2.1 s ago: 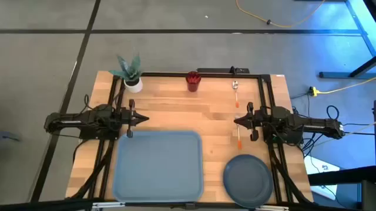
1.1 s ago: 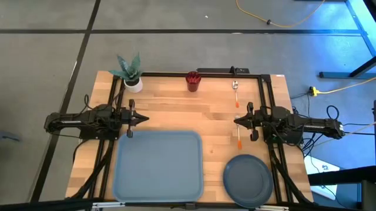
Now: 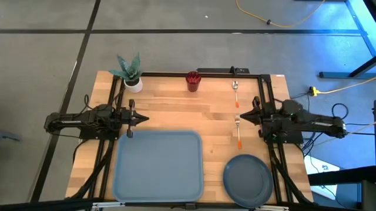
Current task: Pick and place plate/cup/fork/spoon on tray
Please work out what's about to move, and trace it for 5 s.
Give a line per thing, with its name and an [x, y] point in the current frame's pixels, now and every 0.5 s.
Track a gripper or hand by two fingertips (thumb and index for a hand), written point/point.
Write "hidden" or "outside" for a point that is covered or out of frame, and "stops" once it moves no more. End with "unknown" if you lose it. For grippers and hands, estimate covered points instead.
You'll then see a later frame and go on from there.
light blue tray: [158, 166] [158, 166] [158, 166] [158, 166] [158, 166] [158, 166] [161, 163] [170, 155] [180, 143] [184, 140] [184, 140]
robot's right gripper: [240, 116]/[240, 115] [224, 116]/[224, 115] [206, 133]/[206, 132] [192, 135]/[192, 135] [187, 140]/[187, 140] [188, 137]/[188, 137] [190, 133]/[190, 133] [196, 124]/[196, 124] [206, 114]/[206, 113] [198, 109]/[198, 109] [181, 105]/[181, 104]

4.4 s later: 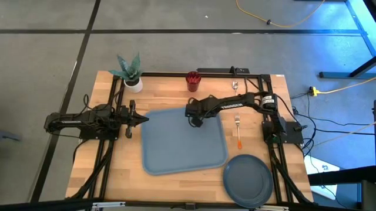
robot's left gripper: [149, 119]/[149, 119] [147, 118]/[147, 118] [146, 122]/[146, 122] [144, 123]/[144, 123] [147, 127]/[147, 127] [146, 125]/[146, 125] [152, 118]/[152, 118] [150, 110]/[150, 110] [152, 107]/[152, 107] [153, 114]/[153, 114] [155, 112]/[155, 112]
robot's right gripper: [202, 110]/[202, 109] [183, 106]/[183, 106] [179, 101]/[179, 101] [201, 111]/[201, 111] [215, 120]/[215, 120] [212, 115]/[212, 115] stops

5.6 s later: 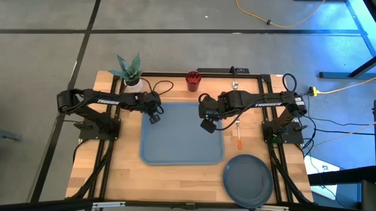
dark blue plate: [248, 181] [248, 181] [248, 181] [248, 181] [248, 181] [248, 181] [248, 181] [246, 183] [241, 186] [215, 164] [193, 144]
robot's left gripper: [157, 109]/[157, 109] [164, 103]/[164, 103] [158, 102]/[158, 102] [155, 102]/[155, 102] [155, 102]/[155, 102] [155, 113]/[155, 113] [156, 112]/[156, 112] [157, 111]/[157, 111] [157, 110]/[157, 110] [156, 115]/[156, 115] [153, 114]/[153, 114]
robot's right gripper: [211, 113]/[211, 113] [217, 106]/[217, 106] [235, 128]/[235, 128] [245, 146]/[245, 143] [240, 160]/[239, 156] [239, 158]/[238, 154] [238, 158]/[237, 155] [233, 157]/[233, 157] [234, 161]/[234, 160] [216, 137]/[216, 137] [194, 120]/[194, 120]

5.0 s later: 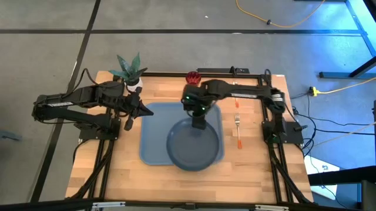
dark blue plate: [193, 144] [187, 139] [182, 133] stops
human hand: outside outside outside outside outside outside outside [159, 210]/[158, 205] [155, 208]/[153, 204] [152, 209]/[149, 206] outside
robot's left gripper: [153, 114]/[153, 114] [152, 113]/[152, 113] [152, 112]/[152, 112] [152, 111]/[152, 111] [153, 106]/[153, 106] [149, 90]/[150, 91] [159, 81]/[160, 82] [184, 80]/[184, 81] [185, 78]/[185, 78] [181, 70]/[181, 71] [182, 72]/[182, 73]
robot's right gripper: [194, 120]/[194, 120] [186, 111]/[186, 111] [183, 113]/[183, 113] [182, 114]/[183, 112] [182, 108]/[182, 107] [189, 99]/[190, 96] [200, 89]/[201, 86] [221, 79]/[222, 77] [225, 73]/[227, 70] stops

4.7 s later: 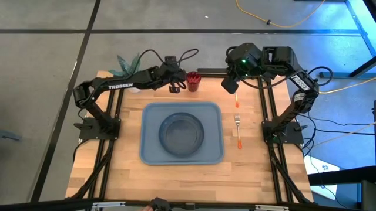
human hand: [152, 210]/[149, 207] outside outside outside outside outside [169, 208]/[168, 202] [169, 207]/[168, 203] [169, 205]/[168, 200] stops
robot's left gripper: [181, 70]/[181, 71] [185, 77]/[185, 79] [179, 94]/[179, 95] [177, 92]/[177, 93] [182, 87]/[182, 88] [188, 85]/[188, 86] stops

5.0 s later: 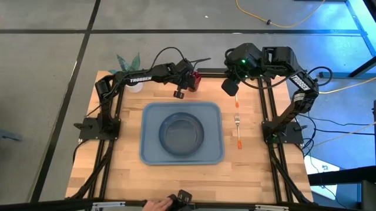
red cup: [193, 81] [193, 81] [193, 82] [193, 82] [193, 81] [193, 81] [193, 81] [192, 81] [191, 80] [185, 82] [169, 90]
robot's left gripper: [190, 83]/[190, 85] [190, 85]/[190, 86] [189, 84]/[189, 85] [190, 83]/[190, 84] [190, 83]/[190, 84] [190, 84]/[190, 85] [190, 83]/[190, 84] [190, 85]/[190, 86] [190, 86]/[190, 86] [184, 86]/[184, 86] [167, 94]/[167, 94]

